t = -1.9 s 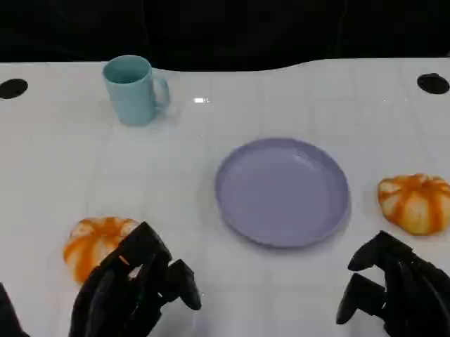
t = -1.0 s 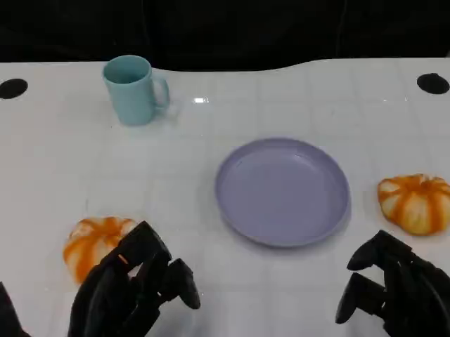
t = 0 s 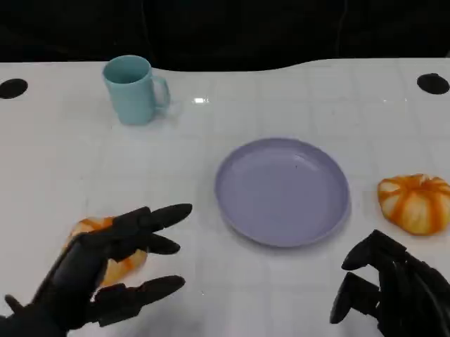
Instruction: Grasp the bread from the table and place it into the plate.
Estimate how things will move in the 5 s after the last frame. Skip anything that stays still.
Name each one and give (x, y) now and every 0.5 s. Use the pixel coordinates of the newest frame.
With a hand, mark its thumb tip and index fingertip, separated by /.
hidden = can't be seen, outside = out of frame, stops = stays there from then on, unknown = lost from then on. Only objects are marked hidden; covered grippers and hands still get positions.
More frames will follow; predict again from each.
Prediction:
orange striped bread roll: (106, 251) (106, 251) (106, 250) (105, 249) (106, 244) (109, 236) (121, 225) (138, 209) (165, 182) (189, 160) (216, 157)
left black robot hand: (184, 281)/(191, 207) (155, 293)/(175, 204) (126, 295)/(155, 207) (118, 288)/(141, 219) (115, 276)/(139, 222) (127, 260)/(140, 220) (144, 245)/(149, 213) (164, 229)/(164, 199) (188, 201)/(190, 170) (208, 180)/(213, 148) (231, 178)/(240, 146)

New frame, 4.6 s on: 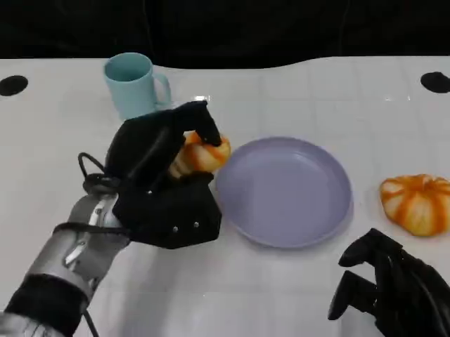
orange striped bread roll: (194, 156) (221, 157) (248, 158) (272, 164) (281, 188) (287, 208) (284, 210) stops
left black robot hand: (212, 176)/(218, 144) (236, 178)/(246, 147) (261, 180)/(273, 149) (281, 185)/(298, 151) (286, 200)/(310, 148) (289, 205)/(312, 138) (287, 200)/(307, 130) (282, 183)/(296, 124) (255, 192)/(256, 168) (232, 237)/(219, 202) (212, 262)/(190, 223)
right black robot hand: (331, 319)/(340, 264) (331, 322)/(340, 267) (331, 325)/(340, 271) (331, 328)/(340, 274) (331, 329)/(340, 274) (331, 329)/(341, 273) (332, 329)/(341, 273) (333, 328)/(343, 271) (333, 326)/(342, 270) (334, 326)/(343, 270) (338, 325)/(347, 269)

